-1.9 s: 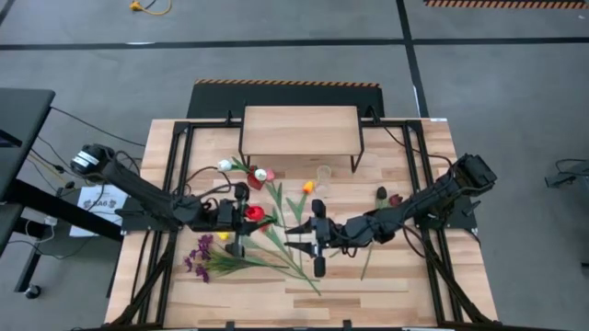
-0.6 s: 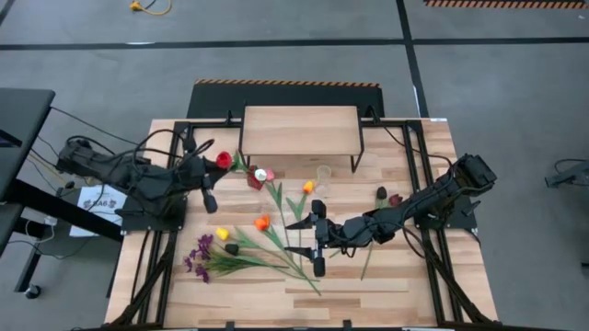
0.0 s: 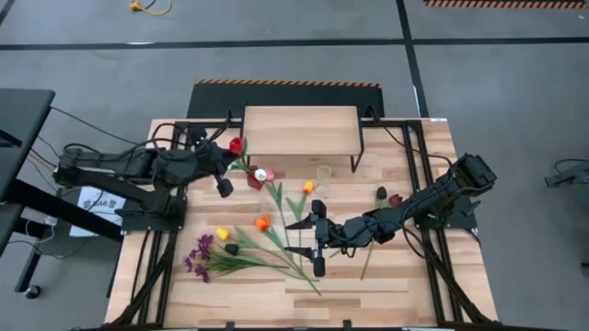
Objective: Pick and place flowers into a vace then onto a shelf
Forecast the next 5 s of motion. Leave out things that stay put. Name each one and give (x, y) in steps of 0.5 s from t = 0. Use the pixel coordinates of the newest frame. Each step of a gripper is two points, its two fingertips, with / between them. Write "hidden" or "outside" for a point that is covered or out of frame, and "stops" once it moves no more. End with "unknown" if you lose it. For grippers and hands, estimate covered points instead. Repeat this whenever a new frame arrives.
red tulip: (240, 152) (248, 156) (247, 155) (246, 154) (245, 154) (256, 164) stops
robot's left gripper: (243, 152)/(243, 152) (252, 156)/(252, 156) (250, 154)/(252, 157) (249, 153)/(252, 158) (245, 151)/(248, 156) (241, 148)/(247, 157) (233, 152)/(237, 162) (226, 189)/(228, 201) (221, 222)/(221, 235) (220, 230)/(220, 242) (220, 235)/(221, 247)
robot's right gripper: (285, 248)/(285, 229) (285, 248)/(285, 229) (285, 248)/(285, 230) (285, 248)/(285, 230) (285, 248)/(285, 230) (285, 249)/(286, 230) (286, 250)/(287, 232) (292, 243)/(297, 227) (306, 234)/(316, 223) (288, 250)/(294, 236) (285, 248)/(290, 236)

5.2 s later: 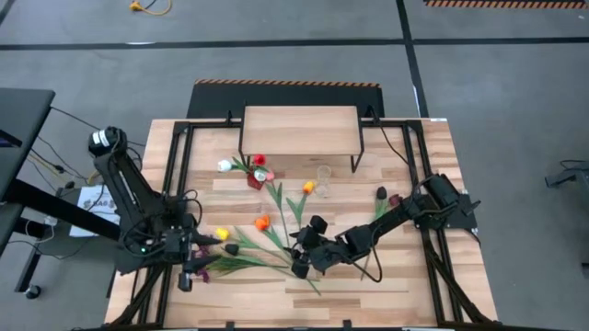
robot's left gripper: (223, 243)/(222, 256) (231, 270)/(230, 283) (233, 286)/(232, 301) stops
robot's right gripper: (284, 247)/(289, 236) (280, 249)/(285, 238) (273, 250)/(278, 240) (267, 257)/(270, 246) (266, 270)/(267, 258) (270, 268)/(271, 258) (264, 273)/(264, 263) (263, 272)/(263, 263) (263, 271)/(263, 262) (265, 275)/(265, 266) (266, 272)/(266, 266)

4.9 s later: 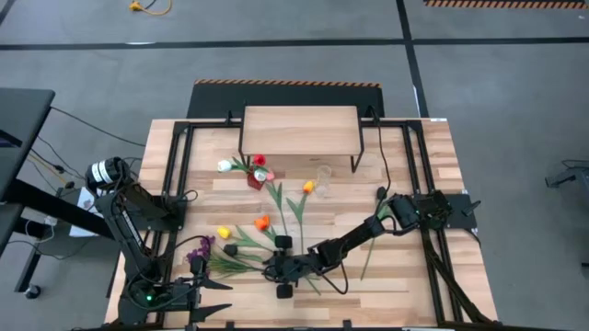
purple flower bunch: (222, 262) (222, 264) (223, 280) (218, 274) (215, 252) (220, 230) (231, 213) (224, 213) (187, 232) (169, 312) (180, 309)
robot's left gripper: (232, 290)/(231, 304) (232, 290)/(231, 304) (232, 290)/(231, 304) (232, 285)/(232, 299) (232, 285)/(232, 299) (232, 285)/(232, 299) (232, 286)/(232, 300) (242, 272)/(244, 285) (248, 260)/(251, 272) (246, 257)/(250, 269) (224, 273)/(222, 288)
robot's right gripper: (267, 274)/(266, 267) (266, 268)/(266, 267) (261, 275)/(261, 274) (258, 277)/(258, 276) (253, 262)/(253, 261) (261, 251)/(261, 251) (275, 244)/(275, 243) (278, 237)/(278, 236) (262, 241)/(263, 241) (241, 302)/(241, 302) (258, 302)/(258, 302)

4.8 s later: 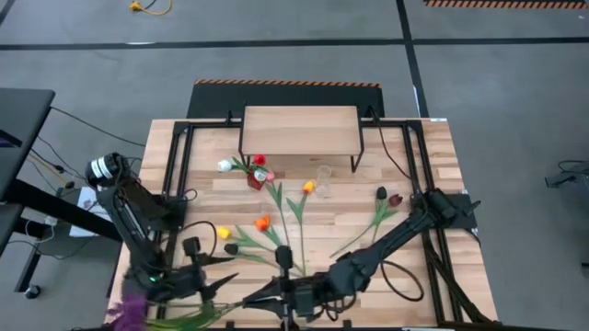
purple flower bunch: (171, 318) (193, 296) (206, 283) (205, 282) (204, 280) (202, 277) (201, 275) (205, 269) (212, 258) (219, 240) (211, 256)
robot's left gripper: (234, 259)/(237, 273) (228, 268)/(222, 282) (261, 265)/(258, 279) (270, 269)/(267, 284) (261, 274)/(258, 289) (246, 272)/(244, 287) (246, 269)/(244, 285) (249, 268)/(249, 269) (251, 255)/(251, 255) (246, 224)/(246, 224) (241, 227)/(241, 227)
robot's right gripper: (245, 304)/(245, 304) (265, 294)/(265, 293) (267, 278)/(267, 278) (266, 277)/(266, 277) (264, 276)/(264, 275) (264, 275)/(264, 275) (264, 276)/(264, 275) (262, 275)/(262, 271) (263, 266)/(268, 246) (274, 255)/(284, 236) (274, 255)/(284, 236)

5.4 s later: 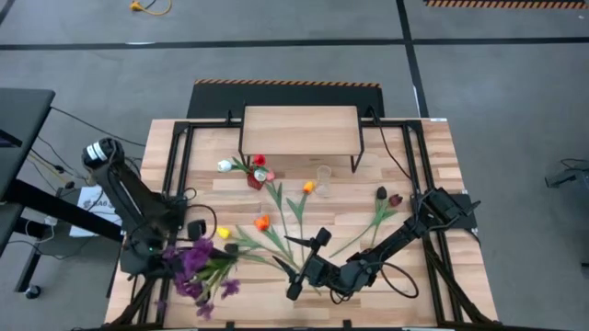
purple flower bunch: (203, 273) (208, 277) (215, 273) (228, 268) (247, 245) (244, 207) (234, 175) (230, 160) (228, 156) (234, 154) (240, 153)
robot's left gripper: (238, 258)/(238, 258) (239, 282)/(239, 282) (247, 272)/(247, 272) (247, 276)/(247, 276) (258, 254)/(258, 254) (259, 207)/(259, 207) (241, 168)/(241, 168) (240, 158)/(240, 158) (241, 157)/(241, 157) (247, 158)/(247, 158) (251, 157)/(251, 158)
robot's right gripper: (274, 256)/(284, 237) (274, 256)/(284, 238) (268, 271)/(275, 249) (252, 275)/(257, 254) (263, 283)/(264, 263) (276, 280)/(275, 261) (281, 293)/(281, 272) (284, 300)/(284, 278) stops

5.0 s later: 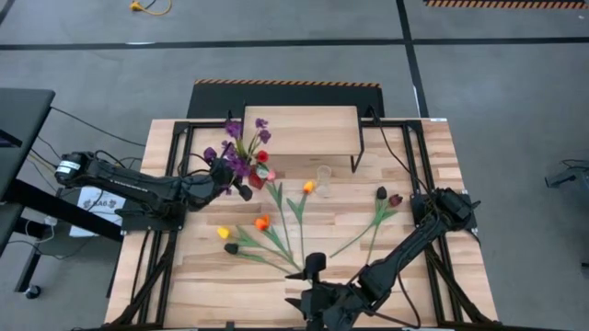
robot's left gripper: (251, 157)/(251, 158) (252, 160)/(253, 161) (249, 159)/(255, 166) (242, 161)/(249, 168) (240, 164)/(246, 173) (236, 167)/(242, 176) (225, 165)/(231, 174) (223, 136)/(231, 144) (238, 150)/(238, 151) (233, 155)/(233, 155) (215, 197)/(215, 197)
robot's right gripper: (286, 299)/(286, 278) (287, 300)/(287, 280) (287, 301)/(287, 280) (287, 301)/(287, 280) (287, 301)/(287, 280) (287, 301)/(287, 280) (287, 301)/(287, 280) (287, 301)/(287, 280) (288, 303)/(288, 281) (290, 304)/(290, 283) (294, 320)/(291, 299)

